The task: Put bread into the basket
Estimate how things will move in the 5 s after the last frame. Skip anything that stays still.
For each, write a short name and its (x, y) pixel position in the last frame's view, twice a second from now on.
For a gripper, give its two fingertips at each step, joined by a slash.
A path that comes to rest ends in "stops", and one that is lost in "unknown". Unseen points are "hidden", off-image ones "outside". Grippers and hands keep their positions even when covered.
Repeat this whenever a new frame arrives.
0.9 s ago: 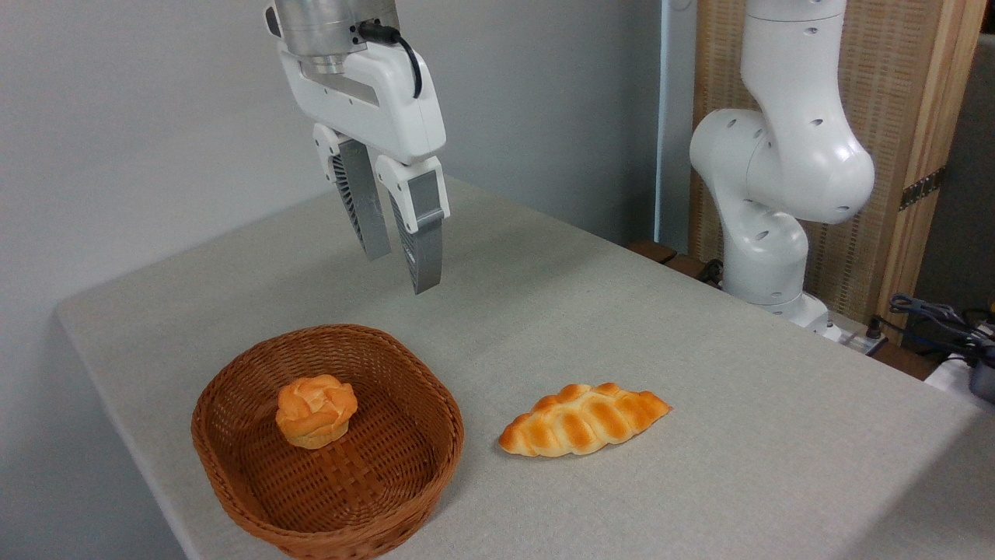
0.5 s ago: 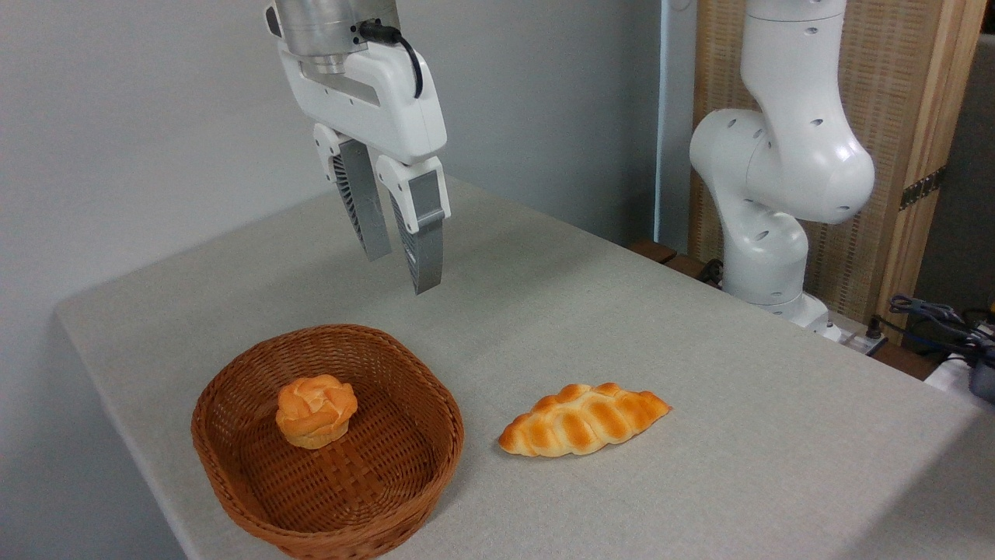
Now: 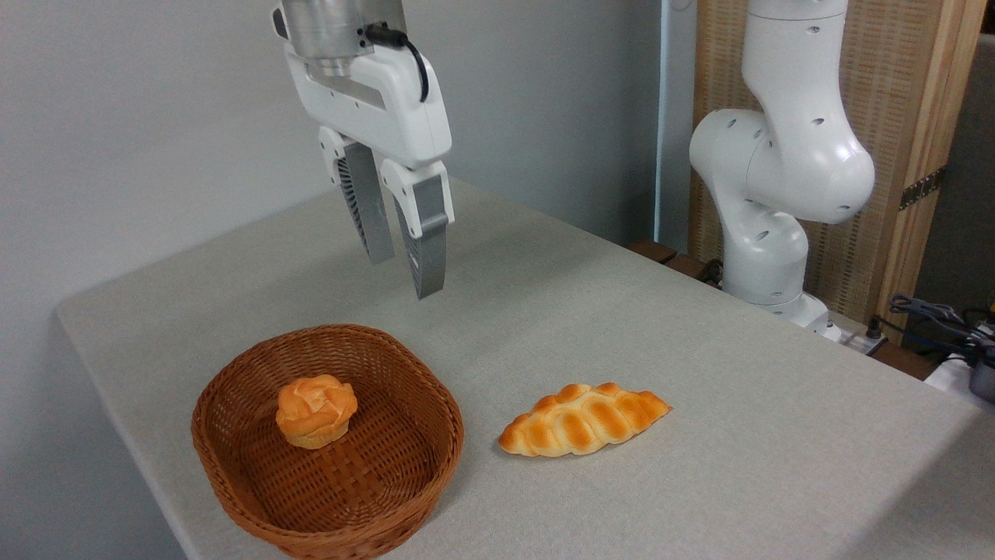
golden croissant bread: (585, 420) (585, 420) (585, 420) (585, 420) (581, 417) (562, 399) (543, 382) (513, 375) (435, 405) (358, 436) (344, 468)
white gripper with gray fingers: (431, 294)/(381, 261) (554, 370)/(512, 333) (615, 413)/(579, 374) (620, 432)/(586, 391) (601, 446)/(576, 402) (579, 423)/(558, 384) (558, 400)/(539, 366) (527, 388)/(509, 357) (457, 421)/(433, 387) (387, 454)/(357, 416) (375, 464)/(336, 412)

